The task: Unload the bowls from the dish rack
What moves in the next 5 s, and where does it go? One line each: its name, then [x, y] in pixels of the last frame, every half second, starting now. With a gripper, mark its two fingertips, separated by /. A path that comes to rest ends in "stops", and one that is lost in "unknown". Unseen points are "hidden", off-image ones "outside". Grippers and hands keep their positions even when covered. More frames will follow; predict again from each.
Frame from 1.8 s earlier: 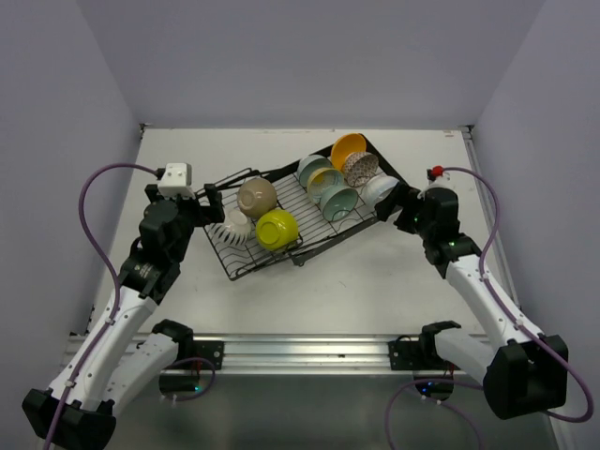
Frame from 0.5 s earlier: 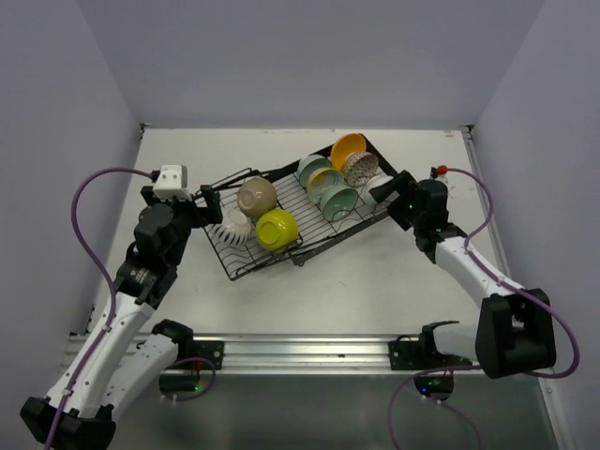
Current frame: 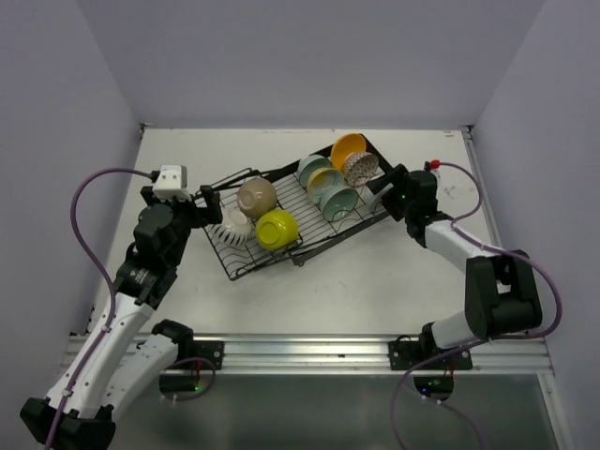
plain white bowl: [379, 191] [379, 191] [380, 192] [380, 192] [376, 189] [398, 162] [421, 155] [441, 180] [439, 175] [434, 172] [432, 170]
robot's right gripper: [368, 183]/[382, 200] [371, 183]/[374, 187] [372, 185]/[373, 187] [371, 183]/[372, 184] [368, 181]/[368, 182] [378, 161]/[379, 161] [410, 151]/[412, 152] [421, 172]/[424, 172] [418, 171]/[420, 171] [410, 168]/[427, 172] [410, 156]/[431, 163]

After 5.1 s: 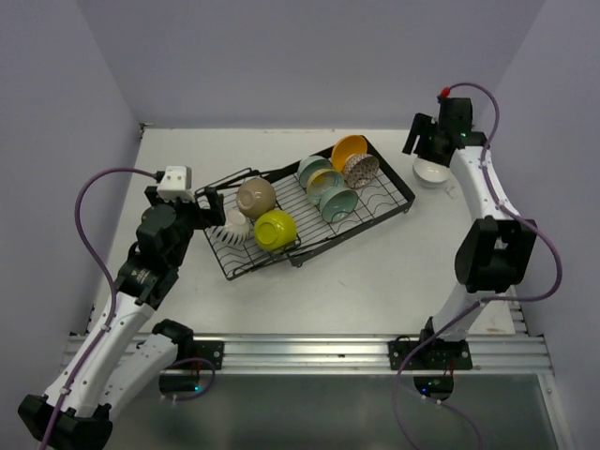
pale green bowl: [338, 204] [338, 204] [338, 204] [338, 205] [338, 205] [336, 201] [332, 194] [336, 181] [399, 155] [430, 163] [444, 161]
robot's right gripper: [403, 151]/[426, 157] [351, 193]/[372, 198] [329, 198]/[349, 204] [322, 198]/[338, 205] [322, 199]/[324, 200] [324, 205]/[327, 206] [320, 208]/[323, 209] [321, 184]/[323, 184] [398, 148]/[401, 149] [414, 154]/[416, 155] [424, 154]/[427, 155]

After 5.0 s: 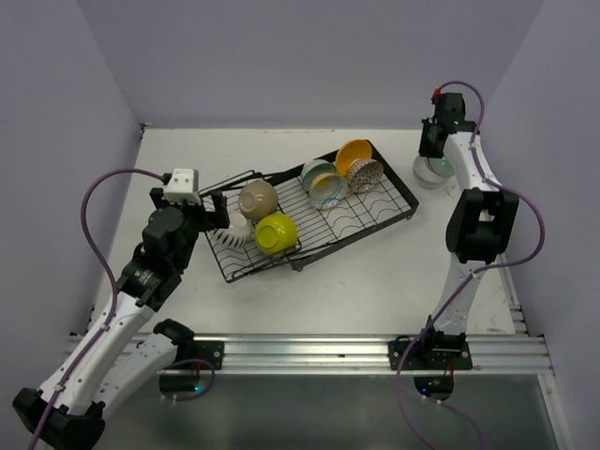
lime green bowl: [276, 233] [276, 233] [276, 233] [276, 233] [276, 233] [276, 233] [275, 233] [262, 234] [255, 234] stops
white bowl with dark stripes: [232, 230] [232, 230] [232, 230] [232, 230] [232, 230] [232, 230] [230, 230] [217, 231] [210, 233] stops
black wire dish rack: [307, 212] [307, 212] [307, 212] [307, 212] [307, 212] [307, 212] [305, 211] [292, 212] [284, 212] stops
robot's right gripper: [424, 155]/[427, 155] [422, 163]/[424, 163] [416, 156]/[430, 158] [412, 161]/[430, 164] [400, 190]/[420, 193] [402, 200]/[422, 204] [407, 202]/[417, 204] [398, 201]/[404, 201] [378, 198]/[397, 200] [374, 180]/[394, 183] [305, 192]/[325, 192]

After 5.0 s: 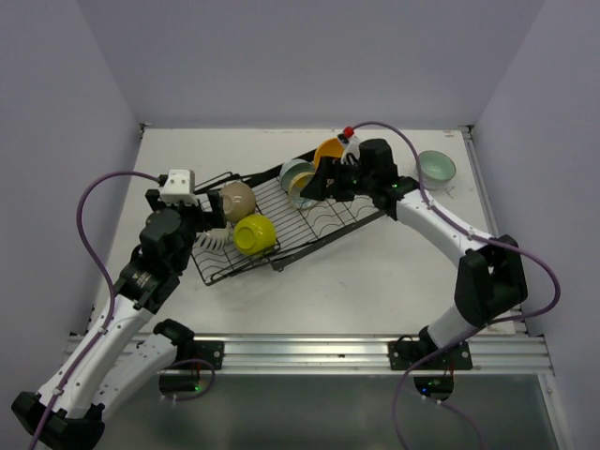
lime green bowl: [255, 234] [255, 234] [255, 234] [249, 236] [243, 237] [241, 236] [244, 231] [277, 198] [356, 143] [419, 153] [448, 154]
robot's right gripper: [301, 194]/[321, 194] [268, 216]/[283, 216] [256, 223]/[269, 224] [251, 229]/[260, 230] [245, 234]/[250, 236] [242, 232]/[243, 232] [242, 232]/[242, 232] [263, 200]/[264, 200] [348, 138]/[349, 138] [401, 148]/[402, 148] [429, 149]/[430, 149]

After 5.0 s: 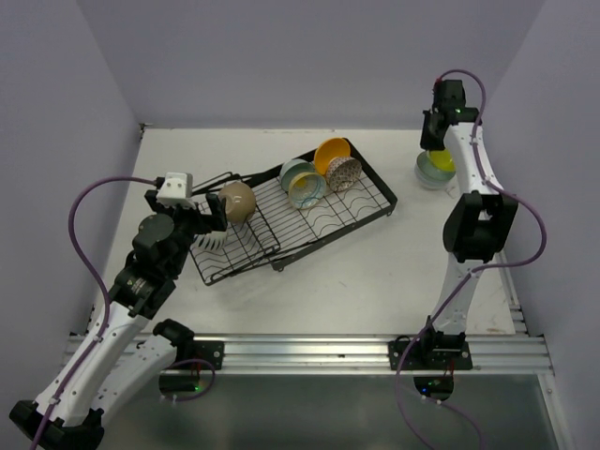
lime green bowl: [448, 154] [444, 159] [440, 162] [438, 163] [437, 163] [437, 163] hidden hidden hidden [437, 163] [437, 163]
robot's left gripper: [186, 195]/[224, 197] [187, 195]/[225, 197] [188, 195]/[225, 198] [188, 195]/[225, 198] [187, 195]/[225, 197] [181, 196]/[218, 192] [174, 216]/[205, 199] [181, 236]/[209, 216] [184, 245]/[211, 225] [185, 243]/[211, 222] [185, 239]/[211, 219]
robot's right gripper: [429, 149]/[430, 149] [426, 153]/[427, 153] [425, 158]/[426, 158] [418, 160]/[429, 160] [414, 160]/[430, 160] [391, 168]/[415, 169] [381, 184]/[404, 186] [377, 188]/[399, 189] stops

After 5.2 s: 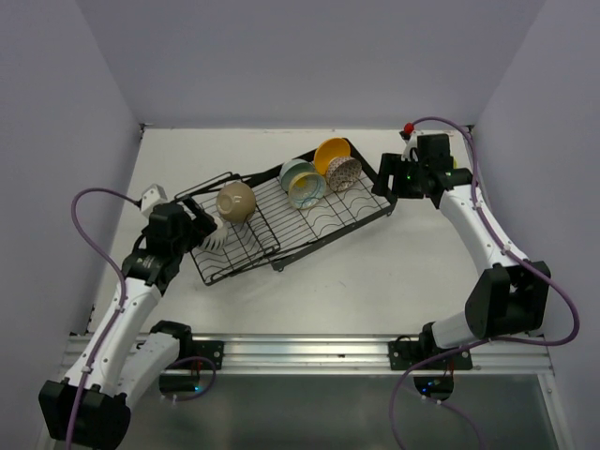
white bowl with dark stripes: [208, 233] [208, 233] [209, 232] [212, 231] [214, 231] [219, 229] [227, 217] [234, 205] [239, 204] stops
robot's left gripper: [185, 237]/[211, 218] [187, 234]/[206, 221] [187, 234]/[206, 221] [189, 232]/[207, 220] [192, 232]/[210, 220] [197, 230]/[215, 220] [204, 217]/[221, 208] [211, 204]/[225, 194] [217, 201]/[229, 193] [220, 201]/[230, 193] [223, 198]/[231, 191]
robot's right gripper: [373, 190]/[396, 191] [373, 190]/[395, 191] [373, 190]/[395, 192] [373, 190]/[395, 192] [371, 191]/[393, 192] [345, 194]/[362, 194] [299, 206]/[310, 204] [277, 203]/[284, 207] [264, 202]/[266, 210] [261, 197]/[258, 206] [258, 194]/[256, 203]

